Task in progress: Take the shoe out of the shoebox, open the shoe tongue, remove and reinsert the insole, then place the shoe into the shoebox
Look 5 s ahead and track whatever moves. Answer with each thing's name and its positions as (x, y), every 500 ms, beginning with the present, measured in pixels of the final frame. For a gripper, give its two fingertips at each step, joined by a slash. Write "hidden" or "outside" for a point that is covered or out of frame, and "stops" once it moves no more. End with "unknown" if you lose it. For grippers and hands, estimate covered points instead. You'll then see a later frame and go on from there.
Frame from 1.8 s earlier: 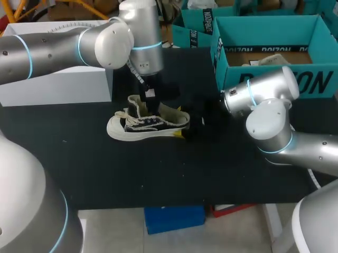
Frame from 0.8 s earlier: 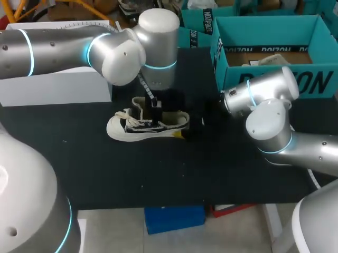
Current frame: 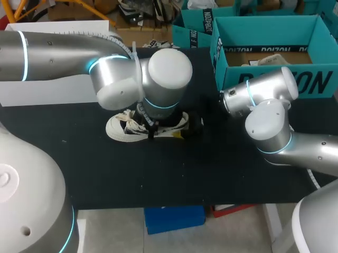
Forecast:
blue and white insole: hidden (148, 124) (148, 123) (149, 121) (153, 120) (156, 119) (157, 119) (160, 116) (167, 99) (174, 80) (176, 78)
robot's left gripper: (148, 126)/(148, 133) (146, 122)/(146, 127) (147, 126)/(147, 126) (150, 123)/(150, 123) (152, 123)/(152, 123) (166, 115)/(165, 122) (173, 117)/(172, 123) (176, 115)/(176, 117) (175, 91)/(175, 92) (180, 67)/(180, 68) (176, 67)/(175, 68)

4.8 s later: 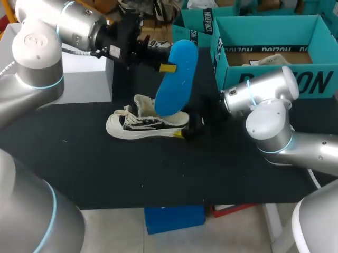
blue and white insole: (176, 79) (176, 76) (175, 68) (175, 62) stops
robot's left gripper: (176, 67)/(175, 68) (176, 63)/(175, 64) (169, 50)/(168, 51) (167, 43)/(166, 44) stops
robot's right gripper: (173, 134)/(173, 117) (173, 134)/(173, 117) (173, 134)/(173, 117) (173, 134)/(173, 117) (173, 134)/(173, 117) (179, 136)/(178, 117) (184, 126)/(184, 108) (179, 121)/(179, 101) (177, 121)/(176, 101) (174, 120)/(173, 101) (174, 118)/(174, 99)

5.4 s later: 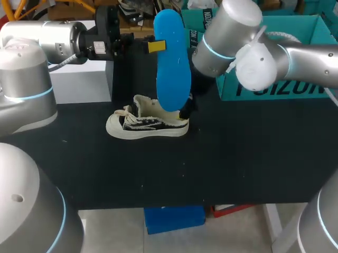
black and white canvas sneaker: (148, 120) (148, 120) (148, 120) (148, 120) (148, 120) (148, 120) (148, 120) (148, 120) (148, 120) (148, 119) (151, 111)
robot's right gripper: (178, 120)/(178, 100) (181, 125)/(182, 104) (181, 128)/(182, 108) (180, 130)/(181, 110) (182, 131)/(182, 111) (180, 120)/(179, 101) (170, 118)/(168, 99) (163, 117)/(161, 99) (157, 116)/(155, 99) (155, 112)/(154, 106) (155, 109)/(155, 109)

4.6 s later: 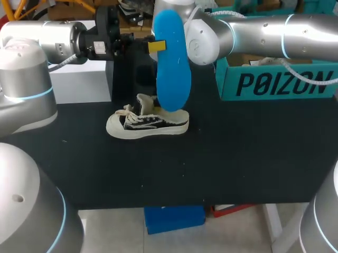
black and white canvas sneaker: (148, 119) (151, 109) (160, 100) (171, 98) (172, 104) (174, 110) (175, 117) (176, 120) stops
robot's right gripper: (155, 110)/(155, 108) (155, 105)/(155, 105) (169, 92)/(170, 92) (179, 90)/(179, 90) (178, 99)/(178, 99) (177, 111)/(177, 111) (181, 116)/(182, 116) (178, 113)/(196, 116) (185, 106)/(208, 112) (190, 100)/(209, 108) (194, 98)/(212, 109)

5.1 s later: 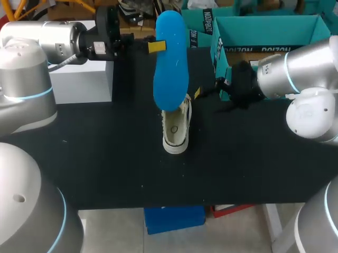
blue and white insole: (171, 62) (171, 62) (171, 62) (172, 61) (172, 62) (169, 82) (165, 99) (161, 116) (156, 139) (157, 143) (161, 132)
robot's left gripper: (166, 44)/(165, 44) (166, 44)/(165, 44) (166, 44)/(165, 44) (166, 42)/(165, 43) (169, 60)/(169, 62) (165, 76)/(165, 78) (165, 79)/(165, 81) (158, 118)/(158, 120) (149, 159)/(149, 160) (148, 162)/(148, 163) (151, 149)/(151, 150)
robot's right gripper: (196, 97)/(213, 108) (203, 87)/(214, 102) (202, 82)/(206, 97) (202, 80)/(203, 96) stops

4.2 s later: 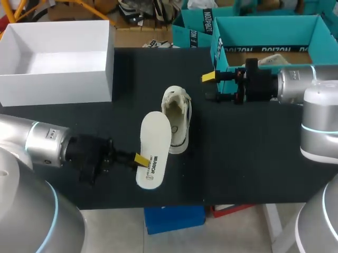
blue and white insole: (154, 150) (158, 139) (163, 127) (166, 120) (169, 119) stops
robot's left gripper: (148, 165)/(148, 166) (149, 157)/(148, 158) (155, 144)/(155, 145) (164, 135)/(164, 136) (164, 135)/(164, 136) (164, 135)/(164, 136) (164, 135)/(164, 136) (164, 135)/(164, 136) (165, 131)/(164, 136) (156, 117)/(144, 136) (164, 103)/(143, 120)
robot's right gripper: (202, 80)/(203, 95) (202, 80)/(203, 95) (202, 80)/(203, 95) (202, 80)/(203, 95) (199, 83)/(201, 98) (184, 92)/(187, 108) (172, 100)/(175, 116) (172, 106)/(173, 112) (173, 109)/(173, 109) stops

